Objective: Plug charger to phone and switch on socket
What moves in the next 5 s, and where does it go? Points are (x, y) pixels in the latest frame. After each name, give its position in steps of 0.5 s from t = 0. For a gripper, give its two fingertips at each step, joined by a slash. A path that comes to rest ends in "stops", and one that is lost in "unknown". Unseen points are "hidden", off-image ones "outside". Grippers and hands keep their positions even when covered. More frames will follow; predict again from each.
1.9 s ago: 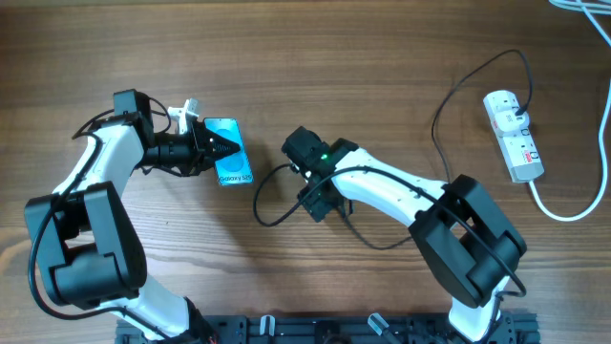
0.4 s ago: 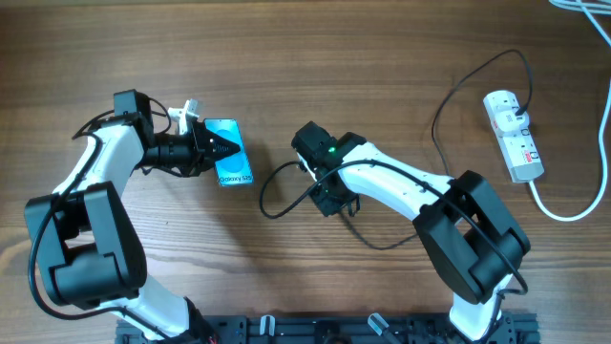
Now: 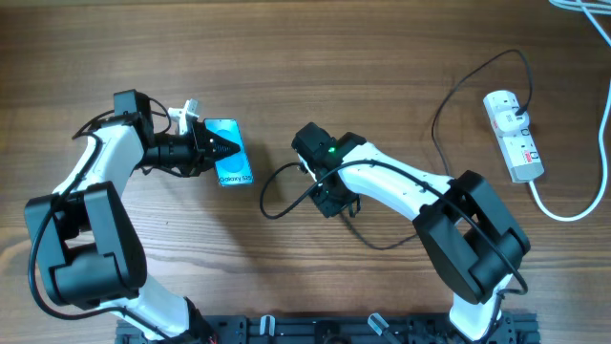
blue-screen Galaxy phone: (228, 152) (228, 152) (230, 140) (230, 150) (223, 166) (230, 183) (230, 183) (226, 181) (230, 179) (252, 176) (260, 152)
black charger cable plug: (337, 207) (336, 207) (318, 203) (300, 199) (290, 227) (294, 234) (276, 244) (260, 228) (252, 234) (253, 231) (259, 239)
robot's left gripper: (238, 150)/(238, 149) (238, 150)/(238, 149) (241, 135)/(241, 134) (236, 148)/(235, 148) (235, 158)/(235, 158) (241, 175)/(240, 175) (241, 175)/(240, 175) (235, 173)/(235, 172) (231, 168)/(231, 168) (262, 173)/(262, 174) (269, 149)/(269, 148)
robot's right gripper: (332, 206)/(338, 201) (333, 204)/(334, 204) (314, 199)/(314, 199) (295, 212)/(296, 211) (296, 237)/(296, 237) (300, 247)/(300, 246) (284, 263)/(284, 263) (265, 241)/(265, 241) (257, 243)/(257, 243) (257, 243)/(258, 243) (264, 250)/(264, 250)

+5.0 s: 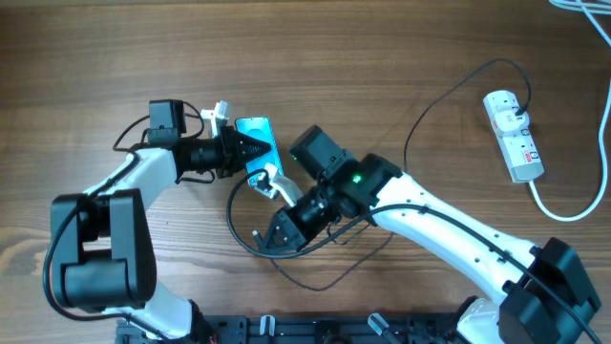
blue-screen Galaxy phone: (260, 152) (258, 155) (259, 153) (258, 147) (257, 139) (258, 140) (259, 140) (258, 139) (258, 138) stops
black charger cable plug: (259, 239) (274, 245) (279, 231) (276, 207) (272, 199) (268, 202) (268, 204) (271, 201) (273, 199) stops
robot's left gripper: (269, 149)/(269, 148) (268, 149)/(268, 149) (273, 149)/(273, 149) (272, 141)/(272, 141) (271, 134)/(271, 134) (271, 135)/(271, 135) (271, 135)/(271, 135) (271, 134)/(271, 134) (271, 133)/(271, 133) (271, 132)/(271, 132) (265, 122)/(265, 122)
robot's right gripper: (264, 250)/(264, 250) (283, 258)/(283, 258) (286, 236)/(286, 236) (282, 216)/(282, 216) (275, 211)/(276, 211) (272, 215)/(272, 214) (273, 218)/(273, 218) (277, 222)/(277, 222) (276, 208)/(276, 208) (279, 206)/(279, 205) (283, 216)/(283, 215)

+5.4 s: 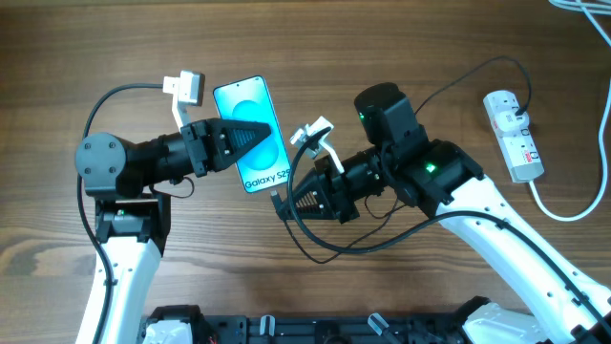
blue-screen Galaxy phone: (252, 134) (251, 134) (251, 134) (250, 134) (249, 135) (250, 136) (252, 137) (253, 140) (257, 147) (260, 155) (263, 160)
black charger cable plug: (277, 201) (274, 197) (274, 197) (272, 197) (270, 198) (270, 198) (271, 199) (270, 201) (270, 210) (270, 218) (270, 224)
robot's left gripper: (267, 129)/(267, 129) (267, 130)/(267, 130) (267, 129)/(267, 129) (267, 129)/(267, 129) (265, 130)/(265, 130) (268, 135)/(268, 135) (269, 135)/(269, 135) (268, 133)/(268, 134) (268, 133)/(268, 133) (269, 135)/(269, 135) (278, 159)/(278, 159)
robot's right gripper: (280, 214)/(280, 213) (278, 210)/(278, 210) (278, 210)/(278, 210) (278, 209)/(278, 209) (274, 206)/(274, 206) (273, 209)/(273, 209) (273, 208)/(273, 208) (272, 206)/(272, 206) (272, 205)/(272, 205) (268, 199)/(270, 196) (270, 199)/(275, 191)

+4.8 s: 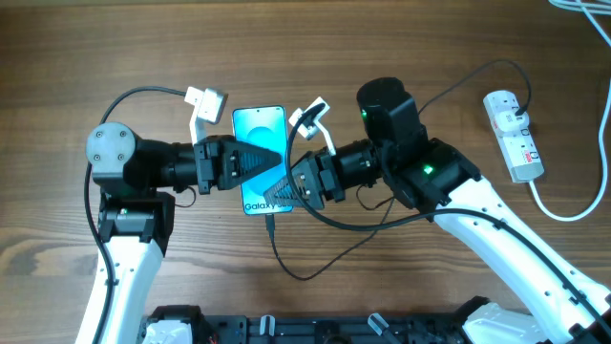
blue-screen Galaxy phone: (263, 160) (263, 161) (262, 159) (301, 147) (298, 150) (296, 148) (295, 153) (296, 161) (298, 157) (295, 161) (291, 162)
black charger cable plug: (270, 224) (269, 225) (270, 222) (303, 202) (302, 199) (301, 196) (301, 200) stops
robot's left gripper: (278, 158)/(278, 158) (278, 160)/(278, 160) (278, 154)/(276, 166) (237, 129)/(236, 140) (241, 152)/(242, 130) (211, 179)/(232, 150) stops
robot's right gripper: (267, 197)/(274, 189) (268, 191)/(270, 187) (268, 188)/(269, 188) (302, 173)/(303, 173) (300, 173)/(301, 173) (299, 170)/(300, 170) (298, 175)/(299, 174) (299, 181)/(300, 181) (297, 171)/(298, 171) (296, 178)/(299, 178) (297, 178)/(300, 178)

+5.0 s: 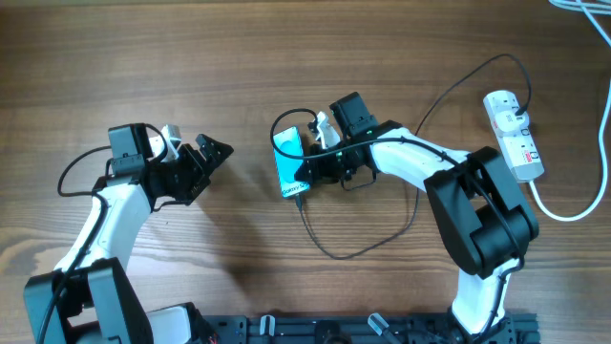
robot's right gripper: (297, 178)/(300, 178) (302, 177)/(307, 178) (306, 175)/(317, 176) (299, 170)/(325, 172) (316, 182)/(354, 184) (354, 145)/(399, 145) (362, 147)/(392, 147) (388, 164)/(388, 164) (461, 123)/(462, 123) (542, 106)/(572, 131) (555, 92)/(602, 122)

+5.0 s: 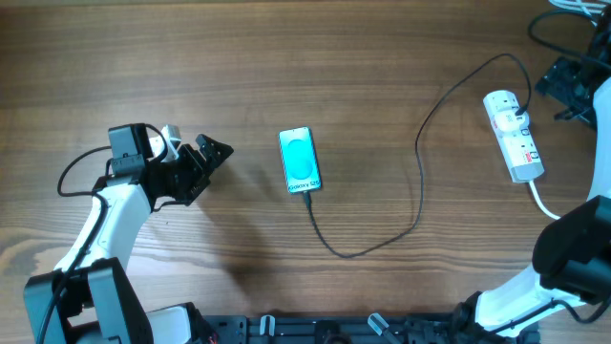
robot's right gripper: (555, 92)/(602, 122) (557, 129)/(595, 161) (535, 137)/(572, 163) (532, 132)/(568, 157) (530, 131)/(565, 157) (532, 129)/(567, 155) (531, 130)/(567, 156) (532, 130)/(567, 155) (529, 132)/(565, 158) (527, 130)/(562, 155) (524, 132)/(561, 156)

